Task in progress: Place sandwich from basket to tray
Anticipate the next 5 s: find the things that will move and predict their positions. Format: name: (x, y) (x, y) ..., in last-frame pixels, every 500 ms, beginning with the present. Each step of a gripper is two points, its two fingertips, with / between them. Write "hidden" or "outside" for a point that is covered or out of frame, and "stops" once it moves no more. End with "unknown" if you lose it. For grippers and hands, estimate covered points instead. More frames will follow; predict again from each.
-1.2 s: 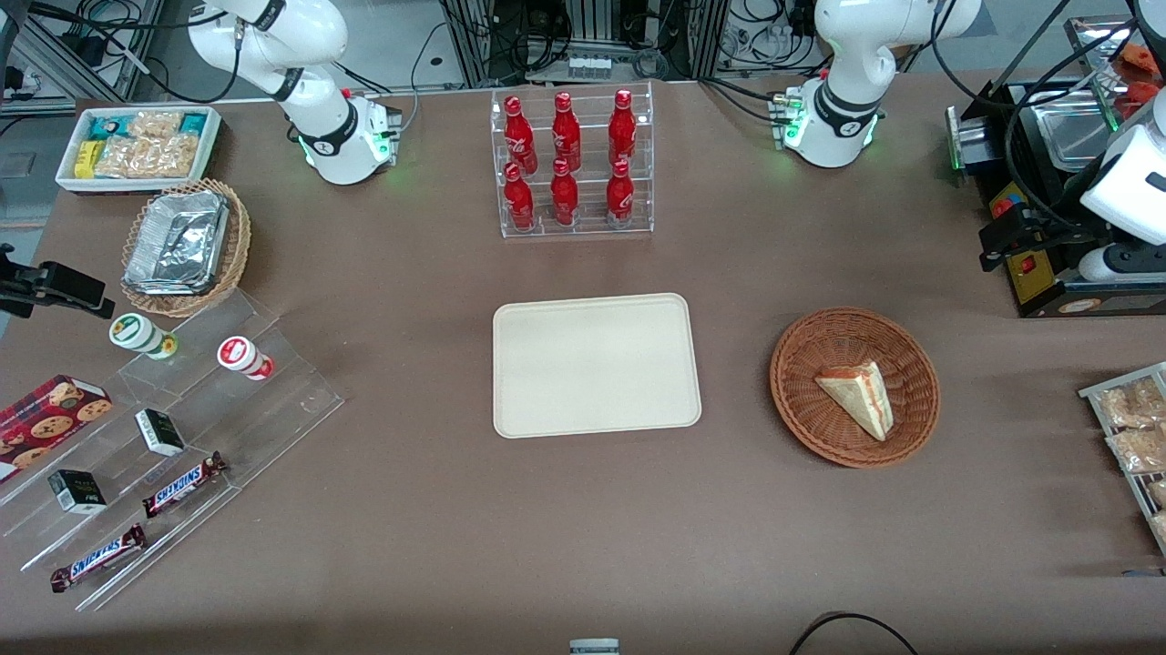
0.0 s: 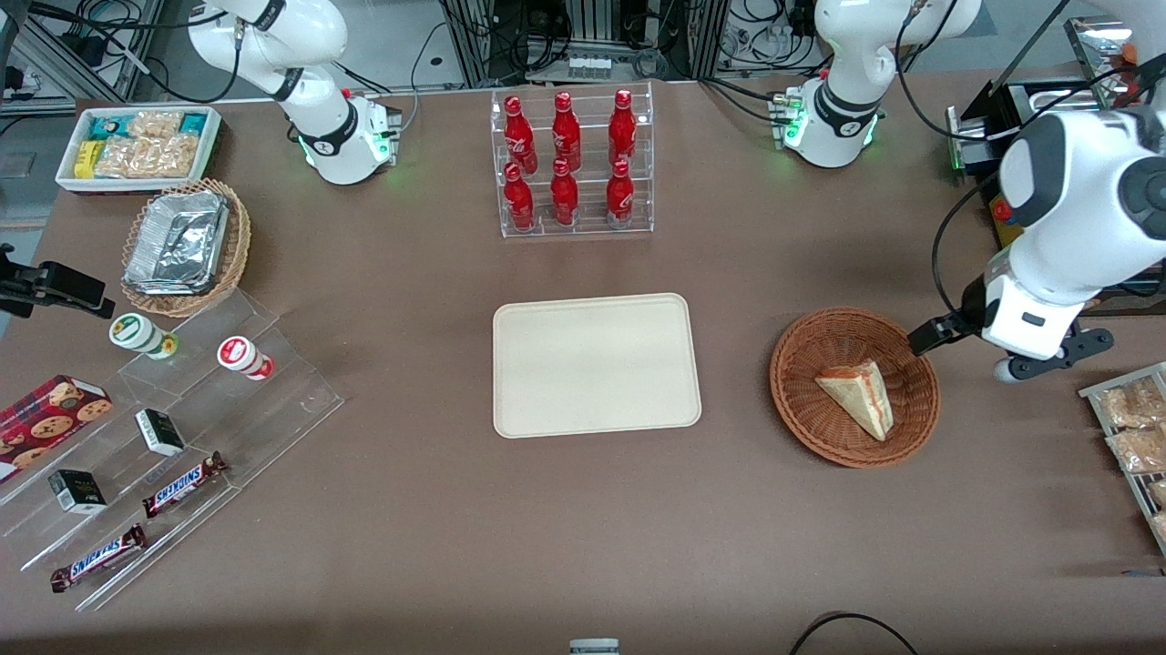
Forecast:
triangular sandwich: (858, 397) (858, 397) (858, 397) (858, 397) (864, 402) (863, 381) (736, 365) (608, 357) (583, 353) stops
gripper: (917, 349)/(972, 329) (882, 369)/(923, 340) (864, 381)/(901, 353) (847, 390)/(882, 363) (853, 396)/(869, 383) (887, 362)/(896, 357) (697, 326)/(707, 324) (595, 331)/(604, 331) (578, 335)/(587, 335) (568, 337)/(597, 336) (560, 329)/(614, 324)

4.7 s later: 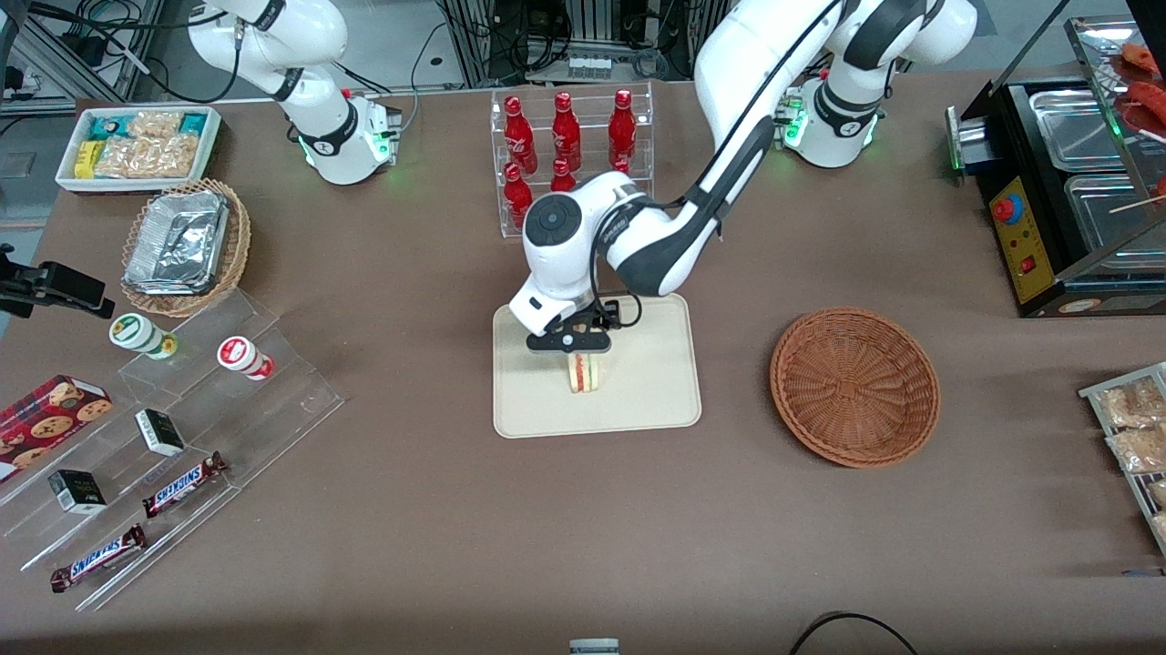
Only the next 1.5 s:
gripper: (556, 335)/(601, 334) (605, 330)/(663, 317) (734, 347)/(797, 324) (859, 318)/(928, 302)

